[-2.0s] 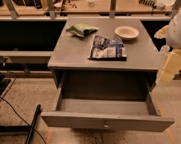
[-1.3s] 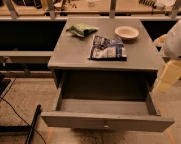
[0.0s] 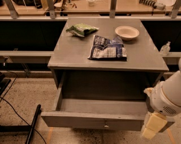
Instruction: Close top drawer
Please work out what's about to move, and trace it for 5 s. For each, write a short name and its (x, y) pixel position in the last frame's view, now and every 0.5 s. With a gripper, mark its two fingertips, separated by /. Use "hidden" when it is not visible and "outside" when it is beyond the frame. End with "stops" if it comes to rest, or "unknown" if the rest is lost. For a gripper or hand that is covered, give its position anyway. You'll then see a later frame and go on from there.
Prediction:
gray drawer with knob: (106, 102) (106, 102) (106, 102) (106, 102) (106, 102) (106, 102) (106, 102) (106, 101) (105, 100) (105, 98) (105, 95)
robot gripper with yellow fingers: (144, 91)/(145, 137) (151, 105)/(153, 143) (154, 115)/(159, 143) (152, 127)/(159, 143) (145, 141)/(156, 143) (141, 143)/(149, 143) (130, 143)/(136, 143) (120, 142)/(123, 143) (117, 136)/(118, 141) (114, 131)/(113, 139) (112, 124)/(111, 133)

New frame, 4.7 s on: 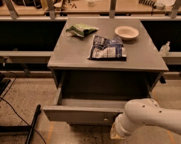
gray drawer with knob: (105, 97) (105, 94) (104, 91) (104, 88) (103, 86) stops
robot gripper with yellow fingers: (113, 129)/(111, 138) (112, 122)/(111, 130) (110, 115)/(108, 123) (107, 108)/(105, 116) (105, 102)/(103, 110) stops

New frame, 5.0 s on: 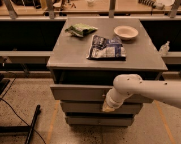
robot gripper with yellow fingers: (105, 102)/(103, 111) (105, 102)/(103, 111) (105, 102)/(103, 111) (105, 102)/(103, 111) (105, 102)/(103, 111) (106, 104)/(105, 113) (106, 105)/(106, 115) (107, 107)/(108, 115) (111, 105)/(111, 109) (115, 100)/(115, 103) (116, 96)/(116, 99)

